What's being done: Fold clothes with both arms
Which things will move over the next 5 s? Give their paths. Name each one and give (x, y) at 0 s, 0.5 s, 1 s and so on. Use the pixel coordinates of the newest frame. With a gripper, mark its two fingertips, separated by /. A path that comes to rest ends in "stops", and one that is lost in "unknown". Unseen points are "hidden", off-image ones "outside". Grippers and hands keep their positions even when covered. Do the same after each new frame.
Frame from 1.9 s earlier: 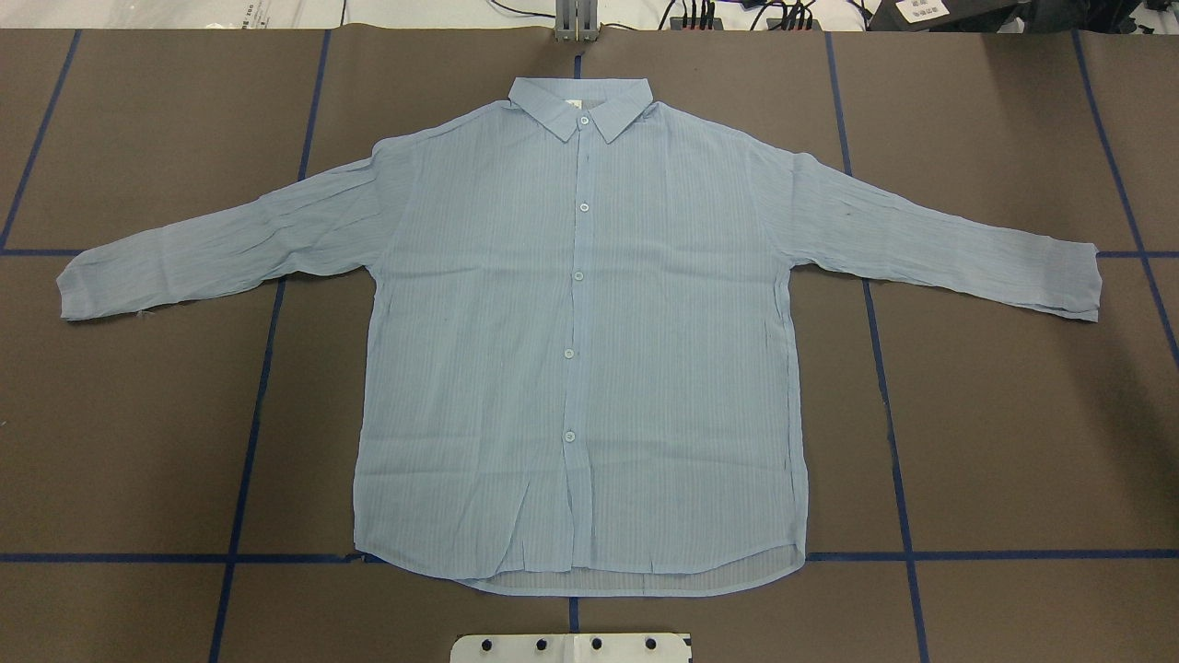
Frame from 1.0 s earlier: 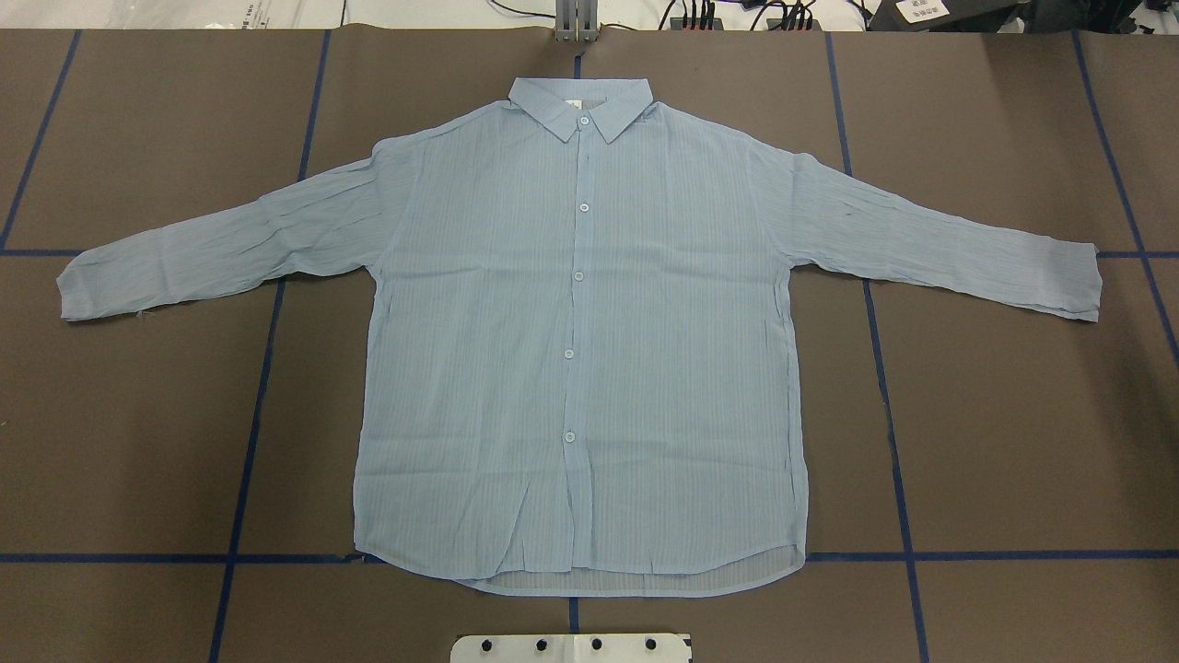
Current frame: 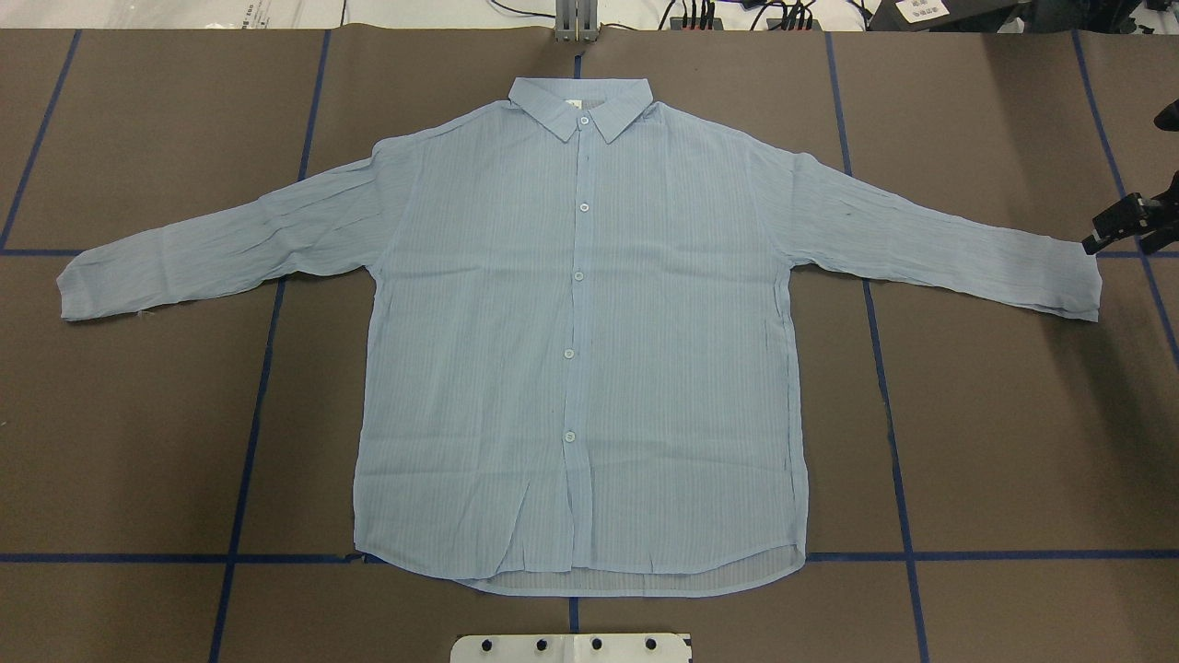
light blue button-up shirt: (580, 328) (580, 328) (580, 328) (581, 328) (582, 328) (574, 329) (561, 330) (550, 333) (542, 335) stops
robot's right gripper: (1087, 249)/(1140, 249) (1075, 241)/(1129, 239) (1065, 254)/(1117, 254) (1065, 264)/(1097, 264) (1069, 240)/(1077, 240) (1038, 203)/(1040, 203) (872, 204)/(873, 205) (713, 181)/(715, 182) (584, 150)/(585, 151) (533, 163)/(534, 164) (515, 175)/(516, 176)

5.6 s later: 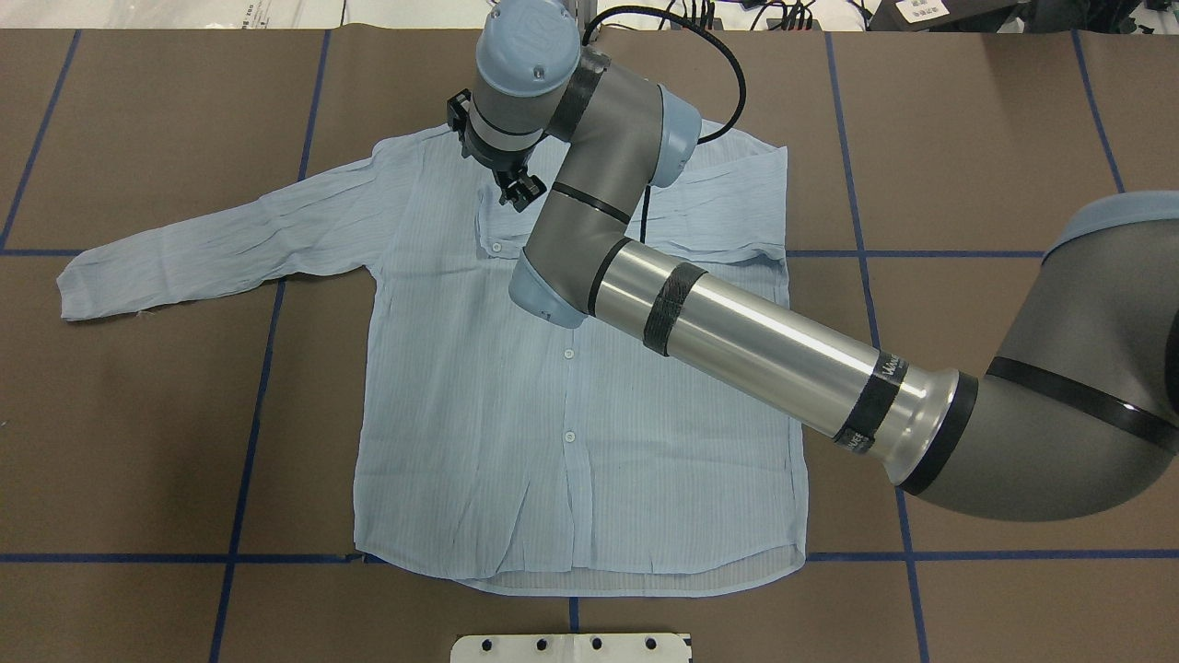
light blue button-up shirt: (536, 337) (536, 337) (536, 337) (536, 337) (536, 337) (536, 337) (536, 337) (537, 337) (550, 340) (564, 342) (576, 345)
robot's left gripper: outside outside/(2, 273) outside/(31, 259) (34, 260)/(74, 267) (41, 271)/(77, 276) (45, 276)/(81, 281) (63, 280)/(92, 284) (94, 279)/(96, 280) (160, 228)/(160, 228) (314, 199)/(314, 199) (506, 214)/(506, 213)
robot's right gripper: (473, 160)/(504, 198) (482, 164)/(531, 215) (555, 171)/(608, 222) (644, 164)/(699, 209) (662, 171)/(718, 213) (667, 181)/(722, 222) (663, 187)/(719, 227) (659, 190)/(715, 230) (670, 199)/(725, 238) (699, 214)/(755, 249) (726, 226)/(783, 257)

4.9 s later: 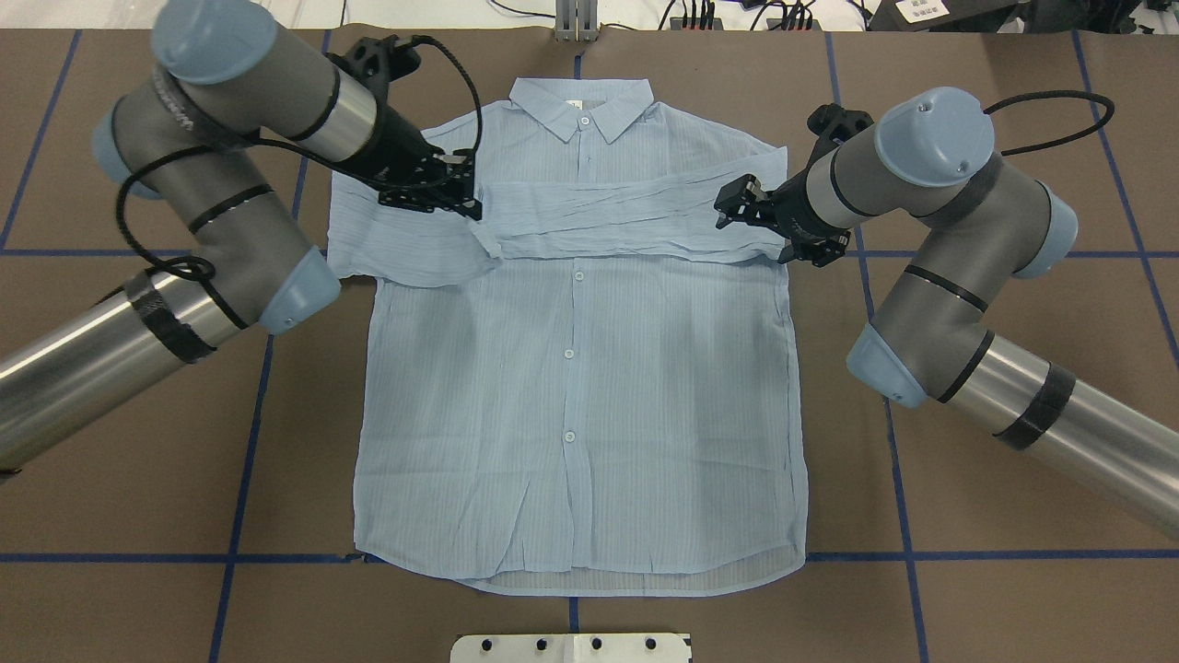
robot's left gripper: (478, 213)/(479, 213) (588, 178)/(589, 178) (626, 191)/(627, 190) (664, 240)/(665, 240) (673, 257)/(693, 245) (610, 280)/(662, 247) (529, 308)/(576, 277) (518, 319)/(564, 290) stops
robot's right gripper: (722, 225)/(778, 256) (775, 237)/(831, 268) (837, 246)/(893, 274) (858, 249)/(914, 277) (856, 250)/(913, 278) (810, 291)/(866, 327) (770, 418)/(834, 455) (771, 516)/(843, 549) (767, 546)/(831, 574) (780, 542)/(816, 558) (800, 544)/(800, 545)

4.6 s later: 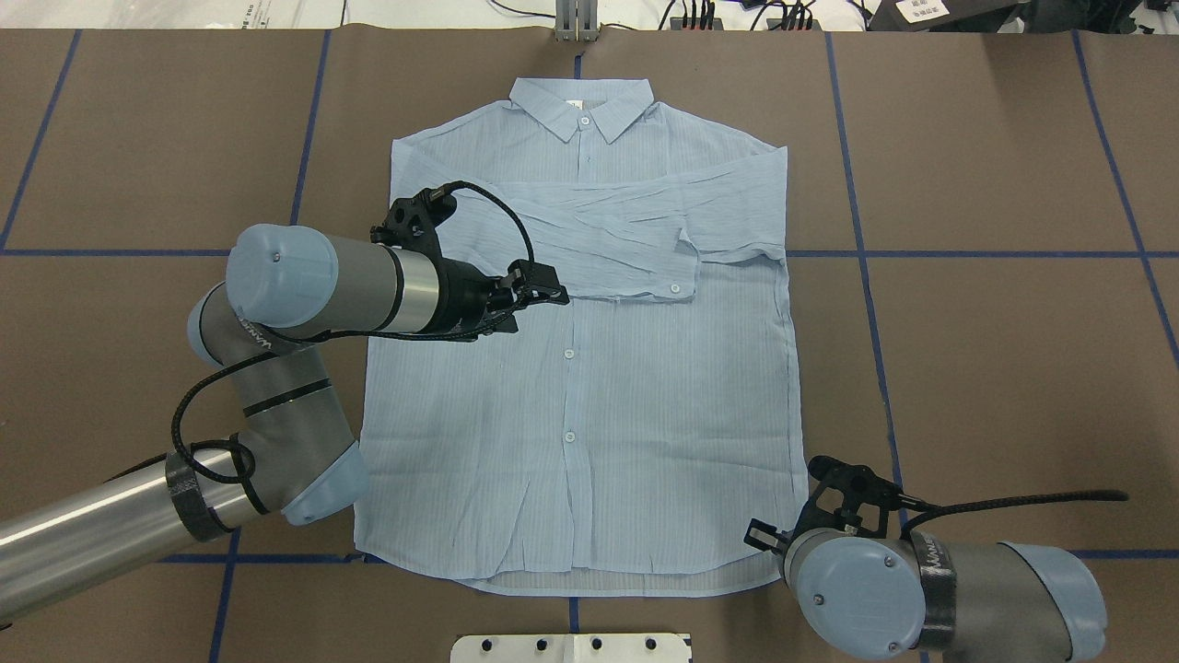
light blue button-up shirt: (584, 350) (584, 350) (584, 350) (584, 350) (584, 350) (584, 350) (584, 350) (584, 350) (585, 352) (588, 365) (588, 380)
robot's left gripper: (519, 322)/(567, 297) (513, 324)/(560, 298) (448, 372)/(498, 347) (381, 470)/(436, 451) (353, 516)/(412, 500) (342, 528)/(401, 513) (347, 542)/(397, 528) (363, 549)/(380, 544) (377, 550)/(378, 550) (388, 589)/(389, 589) (376, 616)/(377, 616)
robot's right gripper: (782, 541)/(815, 556) (800, 541)/(800, 541) (802, 534)/(803, 534) (800, 543)/(800, 543) (797, 551)/(797, 552) (793, 552)/(793, 552) (793, 552)/(793, 552) (793, 552)/(793, 553) (793, 551)/(793, 551) (803, 551)/(803, 551) (806, 553)/(807, 553)

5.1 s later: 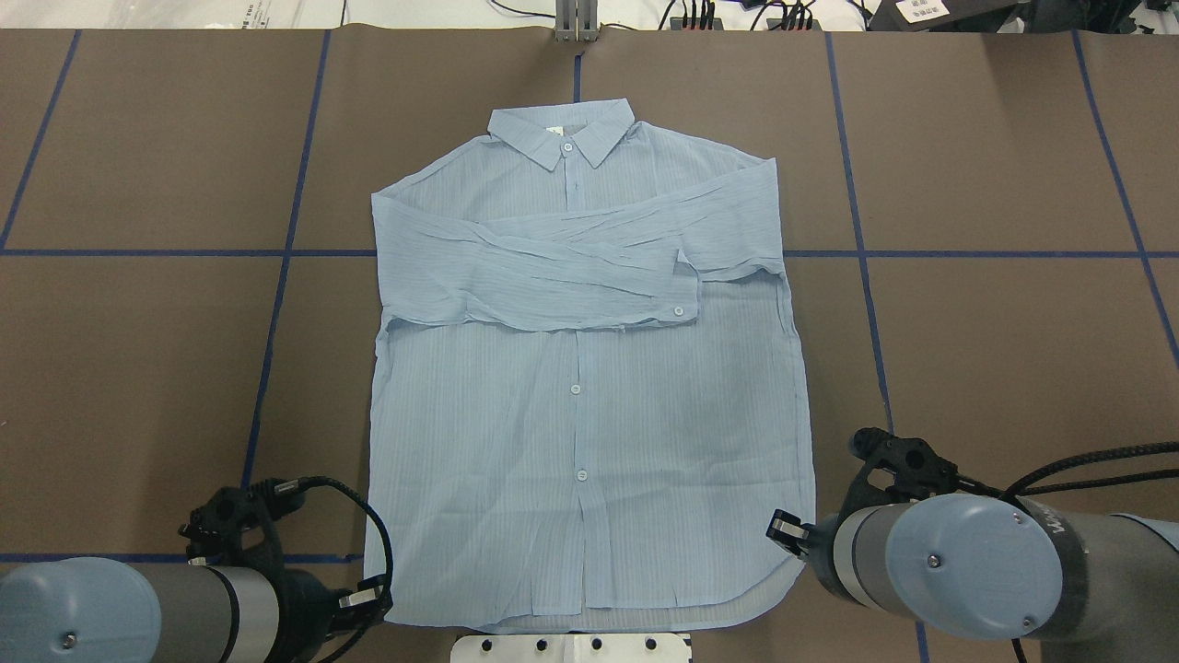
light blue button-up shirt: (588, 381) (587, 371) (585, 320) (582, 274) (580, 259) (579, 249) stops
robot's left gripper: (378, 609)/(379, 609) (400, 510)/(401, 510) (380, 381)/(381, 381) (363, 280)/(363, 280) (376, 213)/(376, 213) (368, 187)/(368, 187) (375, 178)/(376, 178) (383, 174)/(384, 173) (380, 174)/(383, 174) (370, 176)/(381, 173) (355, 179)/(372, 173)
robot's right gripper: (806, 550)/(807, 550) (796, 495)/(796, 496) (788, 363)/(788, 363) (790, 261)/(790, 262) (775, 199)/(776, 199) (754, 161)/(754, 161) (750, 156)/(750, 157) (765, 154)/(765, 154) (770, 156)/(770, 156) (752, 140)/(782, 156) (751, 157)/(807, 191)

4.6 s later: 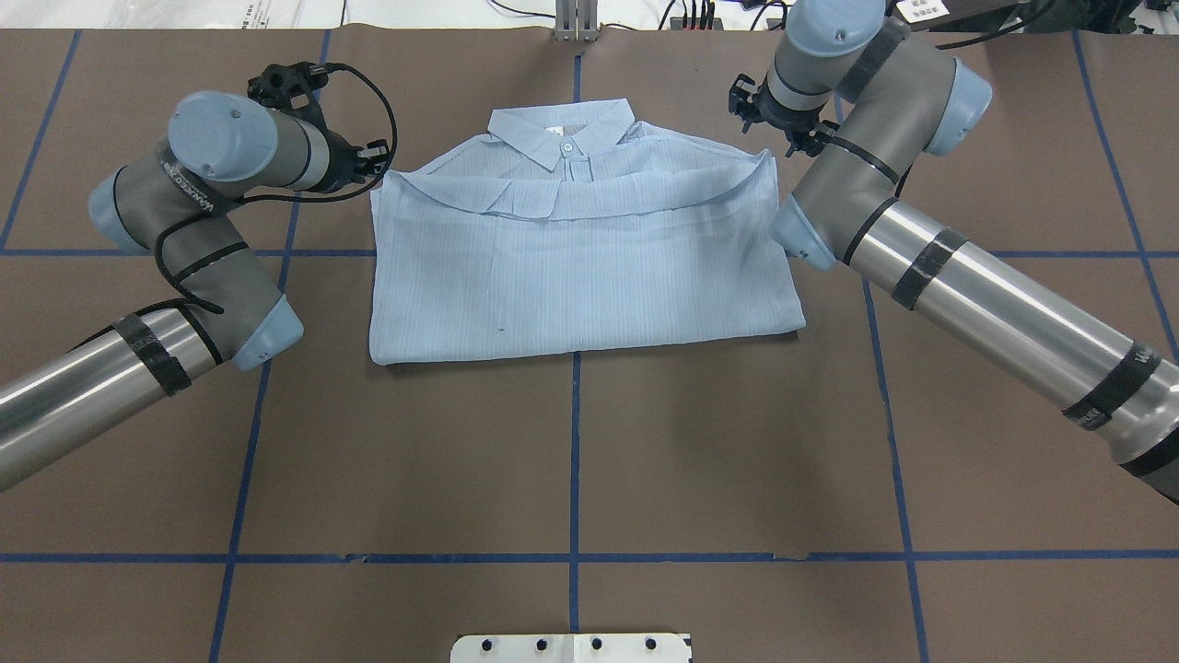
light blue button-up shirt: (582, 241) (582, 241) (582, 241) (582, 241) (582, 241) (583, 242) (590, 250) (597, 258) (668, 350) (714, 442) (724, 483)
robot's left gripper: (367, 176)/(380, 172) (351, 180)/(369, 175) (347, 182)/(365, 177) (344, 183)/(362, 178) (335, 190)/(353, 185) (334, 190)/(352, 184) (334, 188)/(352, 182) (334, 188)/(352, 183) (343, 188)/(361, 182) (361, 205)/(380, 199) (407, 301)/(429, 289)
robot's right gripper: (749, 131)/(788, 152) (755, 186)/(810, 223) (758, 263)/(808, 307) (765, 276)/(812, 319) (769, 287)/(814, 326) (771, 300)/(812, 335) (791, 328)/(793, 330) (807, 344)/(808, 344) (872, 507)/(872, 507) outside outside

